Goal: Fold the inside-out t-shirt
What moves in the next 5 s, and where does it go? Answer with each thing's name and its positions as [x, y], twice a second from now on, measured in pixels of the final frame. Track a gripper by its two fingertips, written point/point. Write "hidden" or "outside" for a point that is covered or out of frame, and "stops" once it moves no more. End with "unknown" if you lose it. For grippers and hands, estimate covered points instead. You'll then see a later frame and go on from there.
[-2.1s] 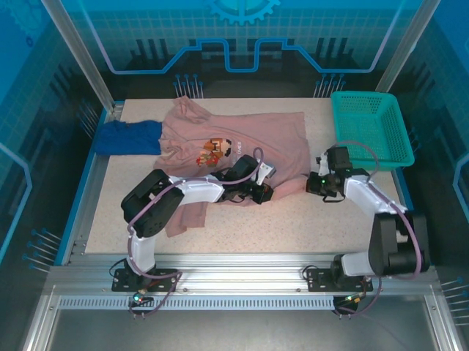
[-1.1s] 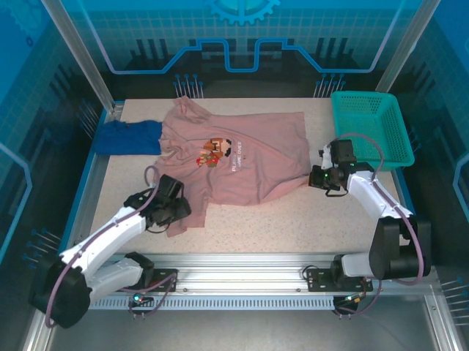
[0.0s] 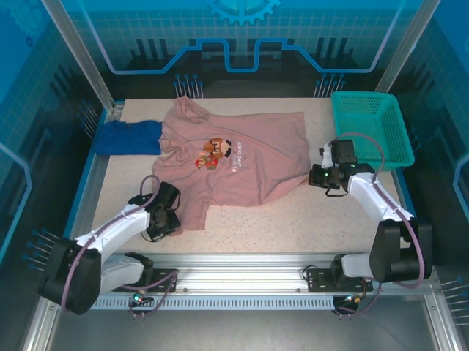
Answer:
pink t-shirt: [226, 163] [227, 144] [218, 151] [227, 167] [226, 108] [209, 130] [229, 155] [231, 162] [226, 170] stops
robot's left gripper: [168, 231]/[168, 231] [132, 140]/[132, 140] [36, 87]/[36, 87] [112, 24]/[112, 24] [91, 28]/[91, 28] [47, 50]/[47, 50] [124, 11]/[124, 11] [180, 86]/[193, 84] [175, 113]/[190, 106] [185, 161]/[200, 152] [188, 167]/[204, 157]
robot's right gripper: [311, 178]/[311, 178] [332, 128]/[332, 128] [398, 109]/[398, 109] [372, 84]/[372, 84] [372, 81]/[372, 81] [398, 99]/[398, 99] [363, 66]/[363, 66] [301, 92]/[308, 92] [281, 143]/[290, 142] [303, 169]/[311, 171] [311, 166]/[322, 167]

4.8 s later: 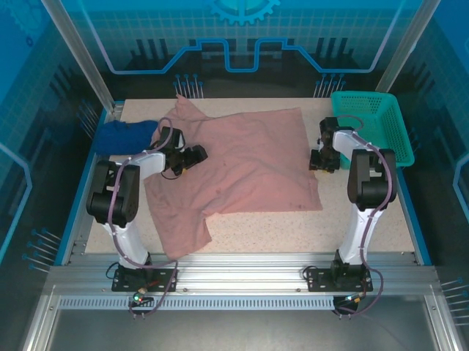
pink t-shirt: [226, 170] [227, 170] [234, 171] [239, 169] [240, 165] [241, 166] [241, 167] stops
robot's left gripper: [187, 167]/[204, 157] [185, 162]/[202, 152] [183, 167]/[200, 157] [187, 166]/[204, 156] [188, 163]/[204, 153] [184, 180]/[201, 170] [185, 196]/[203, 185] [180, 199]/[199, 189] [178, 195]/[197, 184] [180, 201]/[197, 193] [175, 239]/[190, 233]
robot's right gripper: [314, 170]/[322, 171] [288, 162]/[297, 163] [298, 170]/[304, 172] [309, 168]/[316, 170] [307, 163]/[316, 165] [300, 177]/[310, 179] [300, 193]/[309, 195] [304, 196]/[314, 198] [328, 206]/[339, 211] [331, 209]/[333, 211] [331, 203]/[331, 203]

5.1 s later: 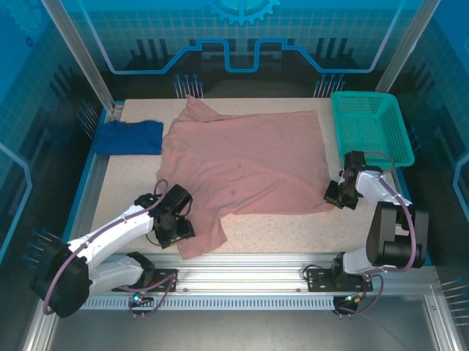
pink t-shirt: [240, 170] [240, 170] [240, 170] [241, 165] [242, 160] [244, 154] [244, 152] [244, 151] stops
robot's left gripper: [174, 243]/[189, 238] [177, 252]/[187, 249] [179, 252]/[184, 251] [185, 237]/[185, 237] [179, 195]/[179, 195] [177, 164]/[177, 164] [177, 158]/[177, 158] [175, 155]/[175, 155] [174, 156]/[175, 156] [177, 146]/[177, 146] [168, 153]/[177, 145]
robot's right gripper: [331, 203]/[331, 203] [329, 203]/[330, 203] [330, 202]/[330, 202] [334, 202]/[334, 202] [334, 185]/[334, 185] [331, 170]/[331, 170] [328, 162]/[328, 162] [325, 156]/[325, 156] [321, 151]/[321, 151] [320, 150]/[321, 150] [309, 150]/[318, 149]

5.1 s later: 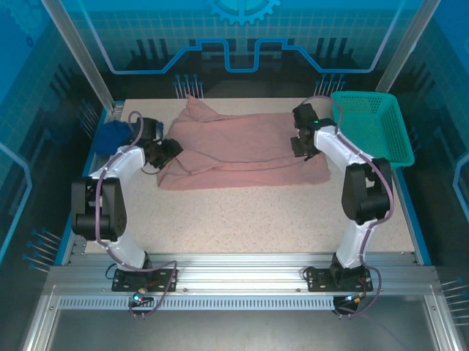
robot's left gripper: [170, 160]/[179, 152] [185, 173]/[195, 166] [191, 169]/[194, 167] [195, 153]/[195, 153] [204, 127]/[213, 123] [177, 144]/[187, 138] [187, 142]/[193, 138] [188, 136]/[195, 132] [202, 139]/[211, 137] [205, 144]/[212, 144] [211, 142]/[211, 142]
robot's right gripper: [301, 152]/[310, 150] [289, 155]/[298, 154] [289, 157]/[299, 156] [290, 158]/[299, 156] [291, 160]/[300, 158] [287, 162]/[296, 160] [286, 162]/[296, 160] [286, 162]/[295, 160] [279, 161]/[288, 159] stops

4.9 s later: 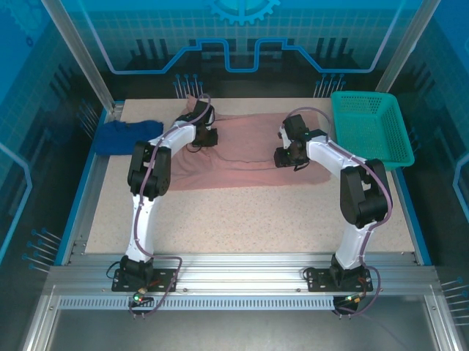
pink t-shirt: [241, 149] [241, 149] [241, 149] [241, 149] [243, 155] [246, 177] [246, 177] [246, 181] stops
robot's left gripper: [209, 143]/[211, 143] [217, 139]/[219, 139] [212, 140]/[222, 141] [174, 169]/[187, 163] [172, 188]/[184, 181] [170, 199]/[185, 190] [190, 177]/[203, 169] [186, 171]/[199, 164] [193, 139]/[203, 135] [192, 134]/[202, 131] [188, 122]/[197, 118]
robot's right gripper: [279, 163]/[288, 161] [279, 163]/[288, 161] [282, 163]/[291, 161] [299, 170]/[320, 171] [303, 182]/[323, 183] [303, 192]/[325, 193] [296, 173]/[314, 174] [296, 177]/[313, 177] [286, 166]/[303, 165] stops

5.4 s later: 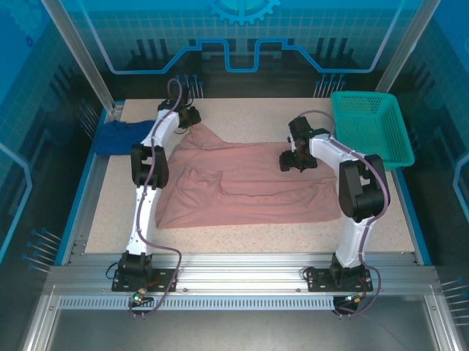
pink t-shirt: [245, 182] [245, 182] [245, 182] [245, 182] [245, 182] [245, 180] [246, 180] [246, 187] [246, 192] stops
robot's left gripper: [191, 123]/[196, 120] [195, 120]/[195, 120] [196, 121]/[196, 120] [197, 120]/[197, 120] [197, 119]/[197, 119] [195, 111]/[195, 111] [185, 105]/[185, 105] [174, 132]/[174, 132] [173, 159]/[173, 159] [174, 182]/[174, 182] [174, 178]/[174, 178]
robot's right gripper: [286, 168]/[304, 166] [294, 151]/[313, 151] [310, 140]/[327, 143] [312, 140]/[327, 144] [314, 143]/[320, 144] [319, 143]/[319, 143] [325, 139]/[326, 139] [330, 158]/[332, 158] [325, 167]/[327, 167] [326, 180]/[329, 180] [327, 179]/[330, 179]

